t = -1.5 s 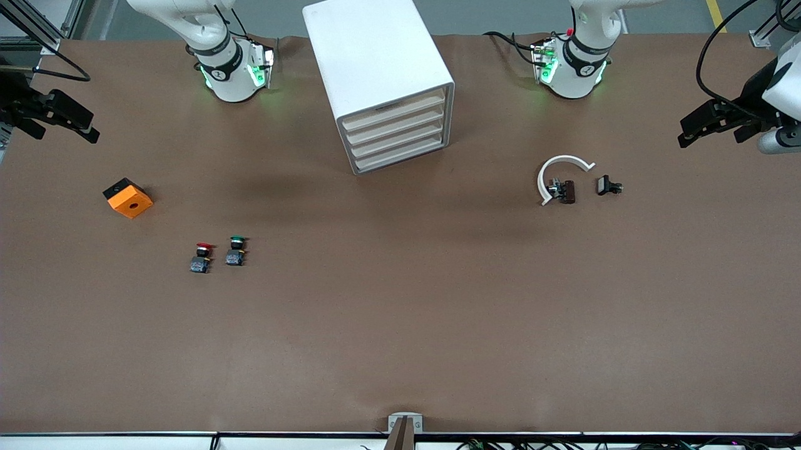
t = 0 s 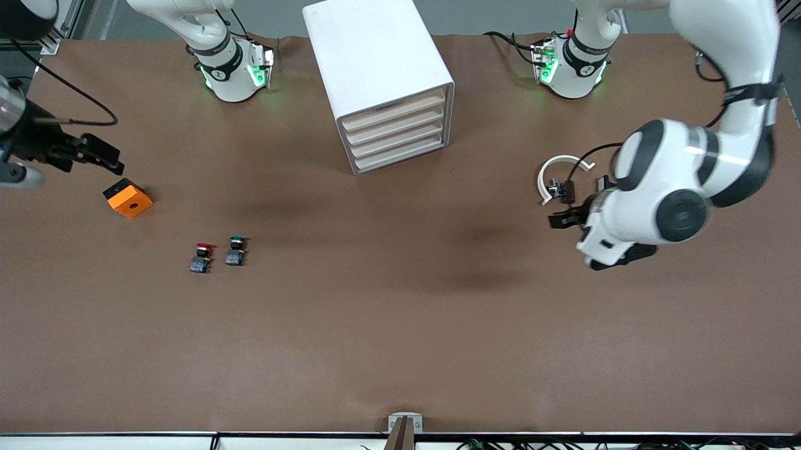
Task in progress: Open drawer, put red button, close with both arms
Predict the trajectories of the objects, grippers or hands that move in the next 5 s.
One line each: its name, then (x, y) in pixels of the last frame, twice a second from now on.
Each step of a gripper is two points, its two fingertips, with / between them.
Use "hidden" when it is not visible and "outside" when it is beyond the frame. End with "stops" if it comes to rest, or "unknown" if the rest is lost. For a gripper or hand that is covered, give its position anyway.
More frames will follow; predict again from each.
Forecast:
red push button: (202, 257) (202, 257) (202, 257) (202, 257) (202, 257) (202, 257) (202, 257) (202, 257) (198, 264) (189, 264) (209, 238)
robot's left gripper: (555, 217)/(593, 206) (492, 230)/(519, 205) (448, 221)/(461, 190) (437, 182)/(446, 151) (419, 166)/(428, 137) (418, 169)/(426, 140) (412, 163)/(415, 135) (405, 151)/(403, 127) (397, 136)/(396, 119) (395, 126)/(395, 122) (403, 147)/(402, 143)
robot's right gripper: (76, 172)/(124, 174) (119, 228)/(162, 229) (148, 264)/(184, 261) (171, 261)/(204, 262) (188, 261)/(219, 264) (187, 260)/(218, 264) (196, 261)/(217, 264) (199, 264)/(213, 266) (196, 271)/(210, 272) (187, 270)/(202, 269) (196, 245)/(213, 245)

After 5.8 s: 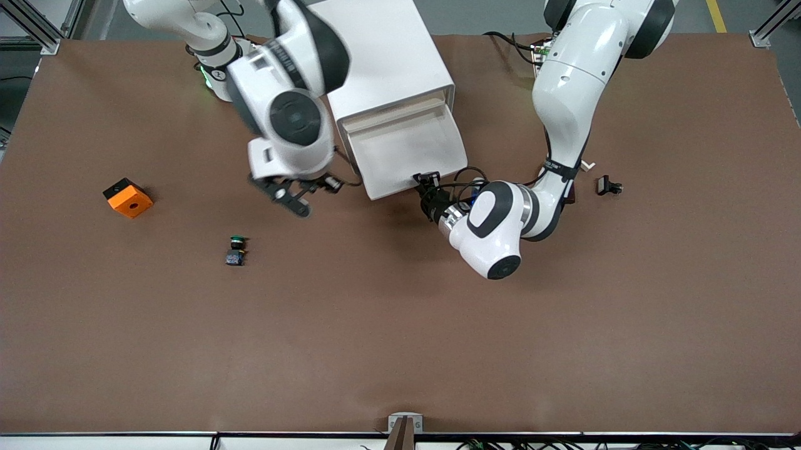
red push button: (328, 181) (381, 167) (408, 169) (412, 166) (412, 164) (412, 162) hidden hidden hidden hidden hidden
white cabinet drawer: (405, 150) (405, 151) (405, 151) (405, 151) (405, 151) (405, 151) (405, 151) (404, 150) (401, 141) (397, 131) (394, 124)
robot's left gripper: (415, 184)/(415, 176) (426, 216)/(424, 186) (454, 247)/(464, 213) (475, 273)/(494, 243) (487, 274)/(517, 254) (471, 271)/(505, 255) (428, 240)/(463, 230) (405, 199)/(440, 193) (396, 180)/(430, 177) (383, 159)/(416, 157) (377, 146)/(410, 145)
robot's right gripper: (315, 167)/(330, 178) (370, 153)/(380, 166) (401, 157)/(408, 171) (406, 154)/(414, 168) (406, 146)/(419, 170) (377, 137)/(397, 170) (247, 152)/(286, 173) (159, 153)/(205, 161) (111, 149)/(157, 155) (108, 139)/(153, 142) (88, 134)/(134, 138)

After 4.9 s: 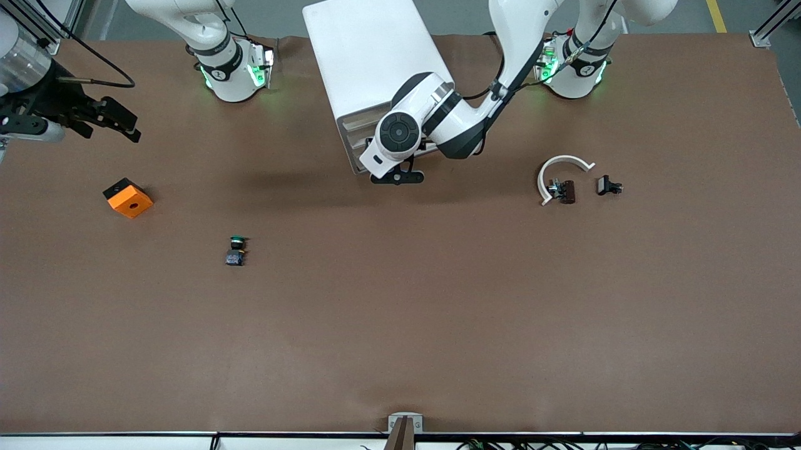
robot's left gripper: (378, 146)/(410, 146) (376, 144)/(408, 143) (381, 154)/(414, 151) (442, 232)/(475, 220) (508, 263)/(544, 250) (575, 261)/(615, 251) (623, 244)/(667, 235) (642, 220)/(689, 210) (652, 204)/(701, 194) (662, 182)/(712, 174) (666, 157)/(718, 151)
robot's right gripper: (92, 135)/(137, 138) (72, 134)/(118, 138) (63, 138)/(110, 143) (59, 146)/(108, 151) stops

